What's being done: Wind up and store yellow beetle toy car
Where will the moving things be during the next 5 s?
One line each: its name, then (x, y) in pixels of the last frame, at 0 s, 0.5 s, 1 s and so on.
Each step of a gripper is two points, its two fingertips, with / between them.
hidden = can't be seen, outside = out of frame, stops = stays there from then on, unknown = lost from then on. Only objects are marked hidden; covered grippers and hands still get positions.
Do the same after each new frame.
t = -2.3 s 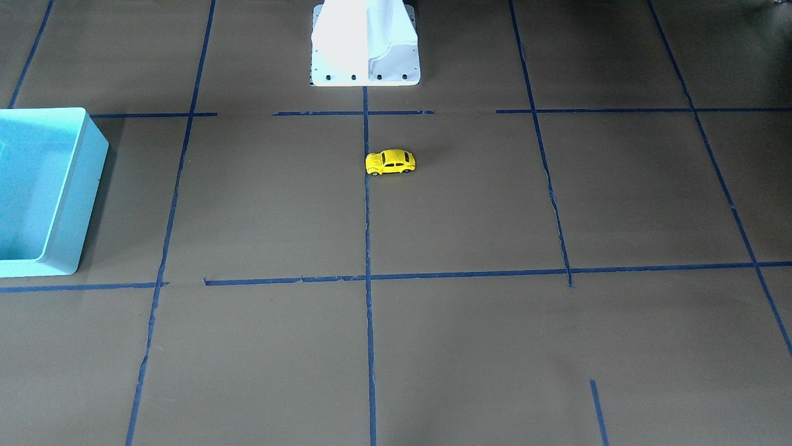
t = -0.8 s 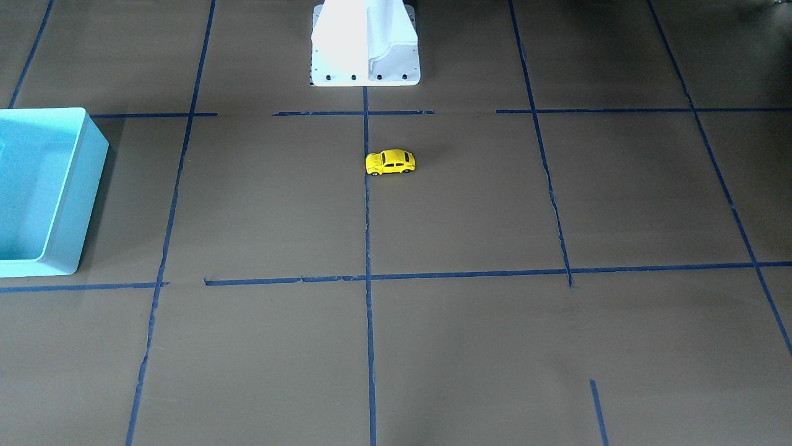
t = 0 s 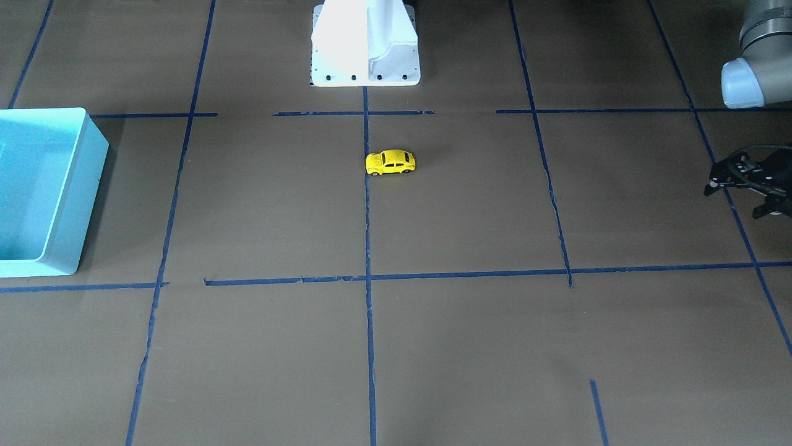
robot's left gripper: (753, 212)/(708, 191) (656, 230)/(618, 200) (572, 235)/(541, 199) (473, 218)/(453, 180) (381, 187)/(371, 148) (362, 168)/(354, 130) (360, 171)/(353, 135) (371, 182)/(368, 147) (375, 179)/(373, 146) (379, 181)/(377, 150) (378, 183)/(376, 165)

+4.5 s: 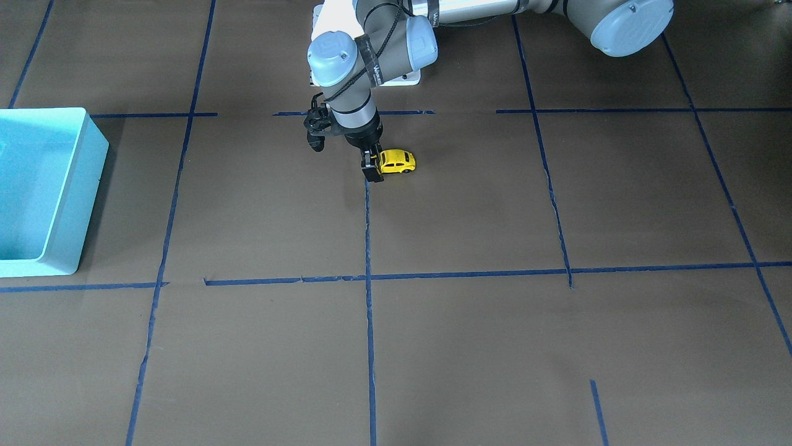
yellow beetle toy car: (390, 162) (391, 170) (373, 186) (359, 192) (356, 194) (357, 197) (358, 200) (367, 200) (379, 198) (392, 196) (404, 195)
robot's left gripper: (379, 181)/(377, 150) (378, 183)/(376, 165) (363, 202)/(362, 181) (343, 204)/(343, 184) (341, 205)/(342, 185) (340, 210)/(341, 190) (342, 212)/(343, 192) (351, 212)/(352, 192) (365, 209)/(366, 189) (377, 209)/(378, 190) (391, 208)/(391, 189)

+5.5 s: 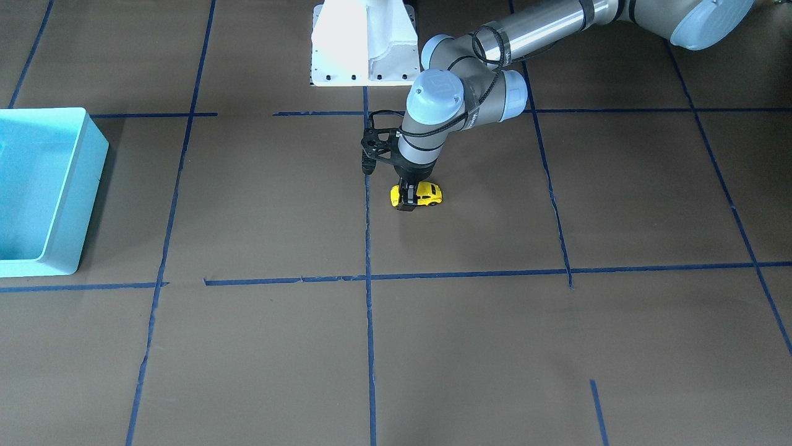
yellow beetle toy car: (416, 195) (350, 197) (280, 199) (204, 200) (127, 202) stops
robot's left gripper: (401, 208)/(402, 188) (404, 210)/(406, 183) (405, 213)/(407, 178) (405, 213)/(407, 178) (406, 213)/(408, 178) (429, 223)/(426, 186) (468, 252)/(456, 213) (488, 269)/(471, 229) (590, 279)/(558, 240) (738, 235)/(689, 205) outside/(782, 179)
robot's right gripper: outside outside outside outside outside outside outside outside outside outside (80, 169)/(42, 208)

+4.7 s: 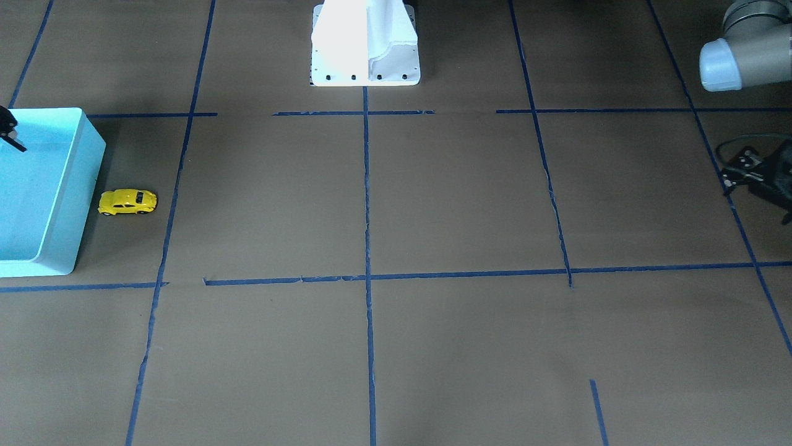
yellow beetle toy car: (127, 202) (127, 202) (127, 202) (127, 202) (127, 202) (125, 189) (122, 177) (100, 161) (42, 140) (24, 146) (26, 166)
robot's left gripper: (783, 219)/(730, 194) outside outside outside outside stops
robot's right gripper: (32, 157)/outside (88, 174)/(56, 215) (118, 170)/(103, 211) (132, 178)/(121, 217) (138, 180)/(127, 218) (140, 185)/(130, 217) (143, 186)/(137, 205) (108, 148)/(99, 166) (43, 125)/(35, 144) (21, 154)/(13, 172) (29, 179)/(22, 198)

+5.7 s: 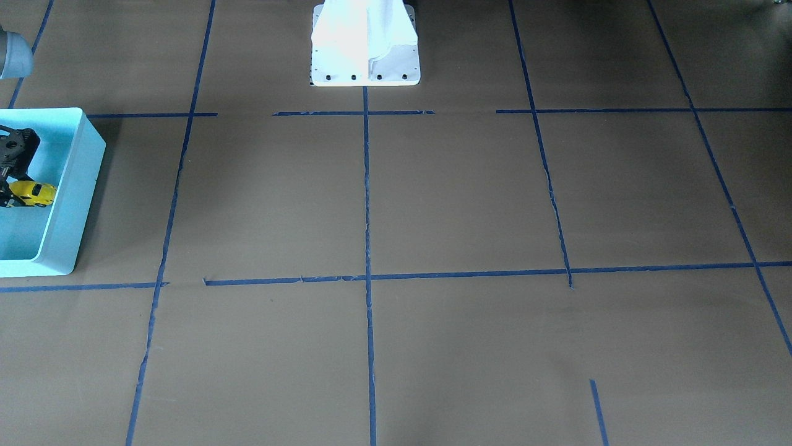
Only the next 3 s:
robot's right gripper: (39, 192)/(32, 211) (43, 188)/(33, 217) (37, 169)/(20, 208) outside outside outside outside

